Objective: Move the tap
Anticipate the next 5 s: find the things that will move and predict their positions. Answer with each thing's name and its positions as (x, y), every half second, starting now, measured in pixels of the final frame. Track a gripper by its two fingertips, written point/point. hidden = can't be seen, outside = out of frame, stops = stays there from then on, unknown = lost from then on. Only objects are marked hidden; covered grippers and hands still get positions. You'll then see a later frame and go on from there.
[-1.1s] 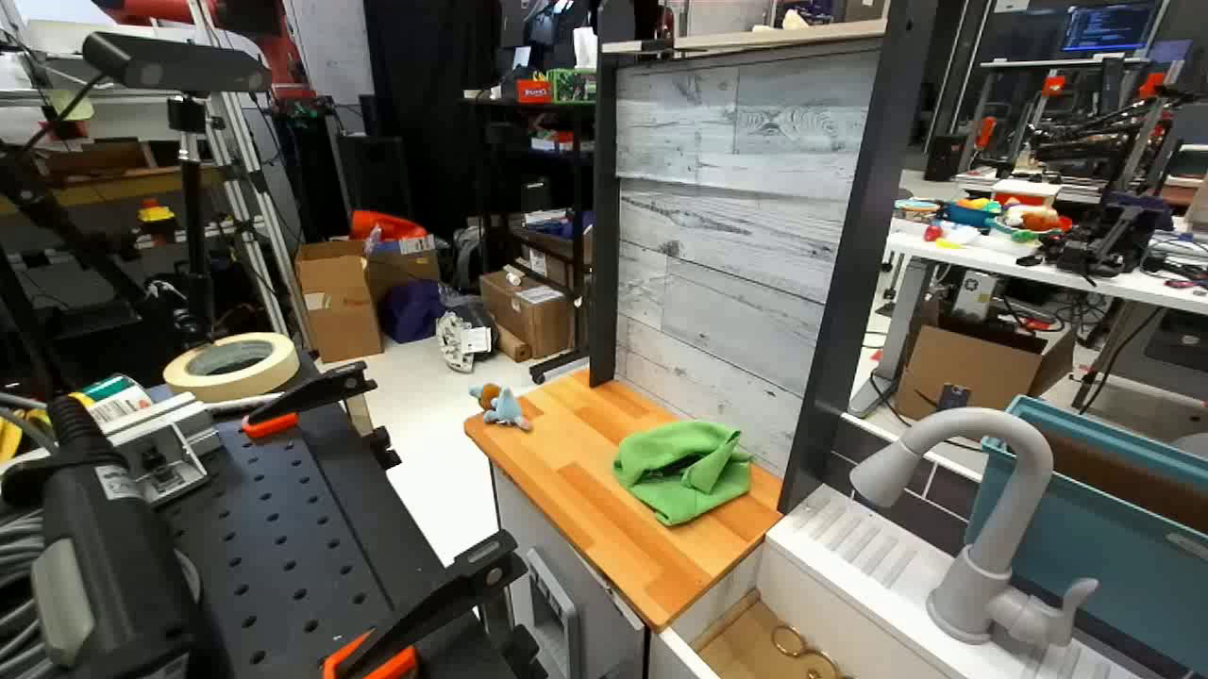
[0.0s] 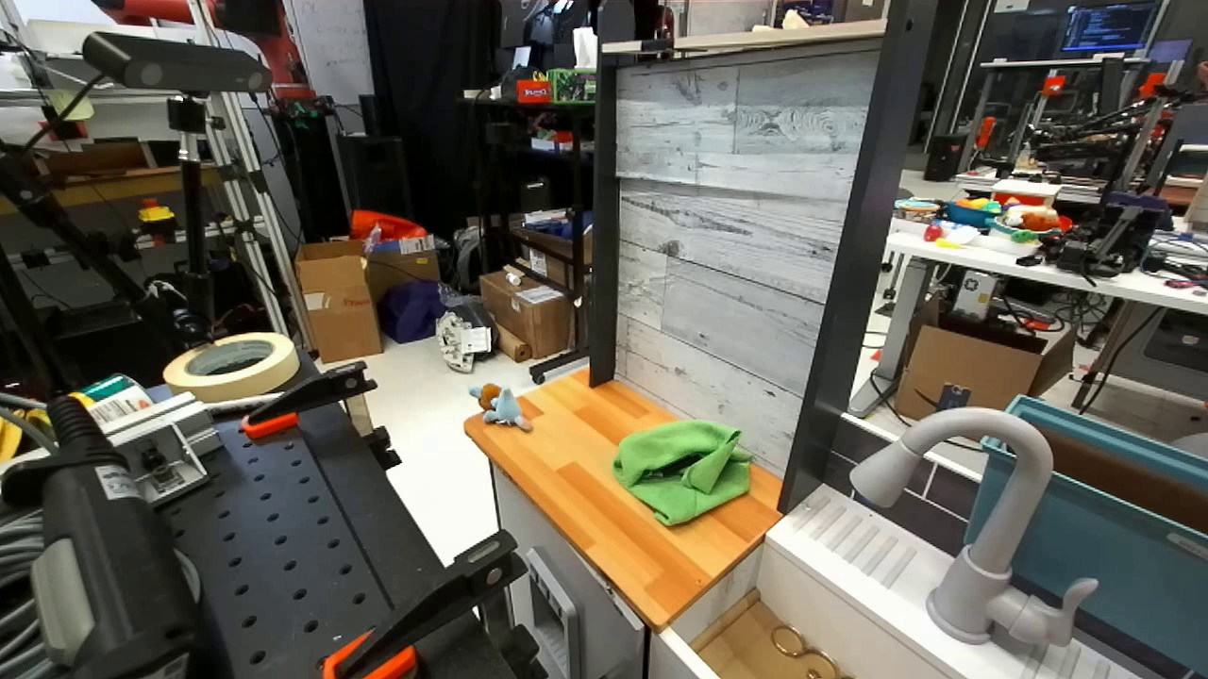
gripper: outside/(262, 28) outside/(321, 18) outside/(533, 5) (774, 87)/(722, 49) (903, 263)/(846, 193) (948, 397)/(898, 311) (936, 446)/(902, 361) (945, 452)/(925, 378) (943, 451)/(937, 423) (950, 463)/(941, 442) (973, 480)/(955, 460)

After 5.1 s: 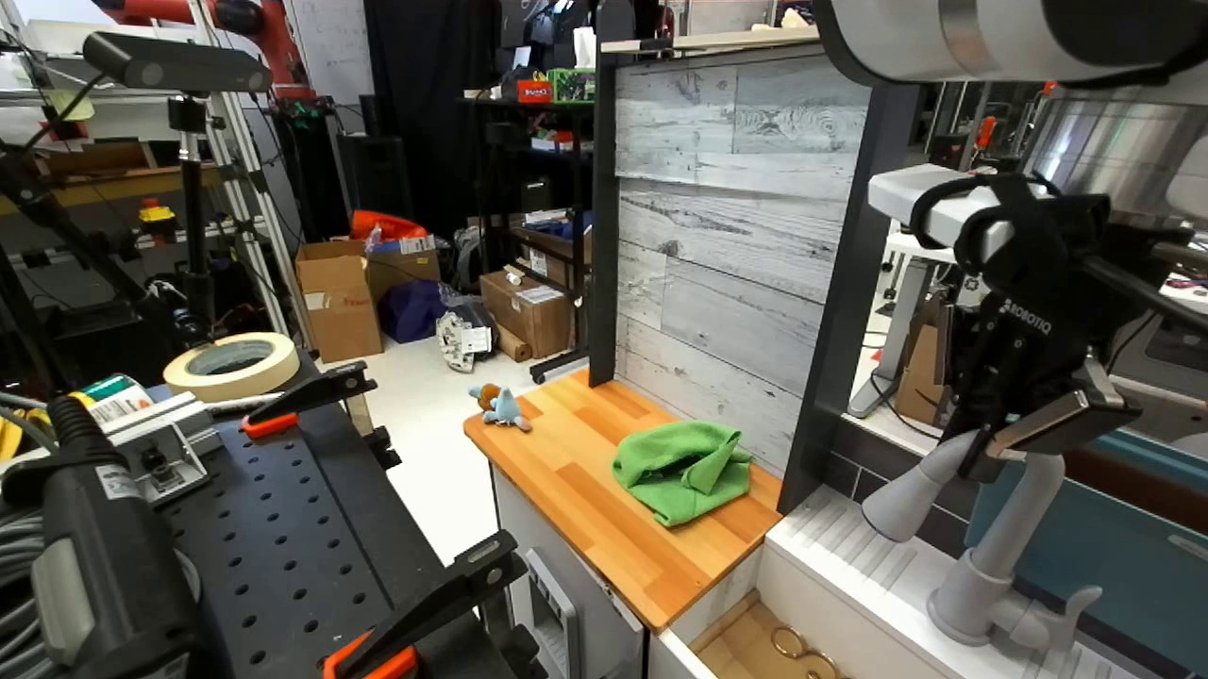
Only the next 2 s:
gripper: (977, 482)/(958, 462) (995, 497)/(970, 475) (1050, 528)/(973, 472) outside/(1082, 507) outside/(1085, 403)

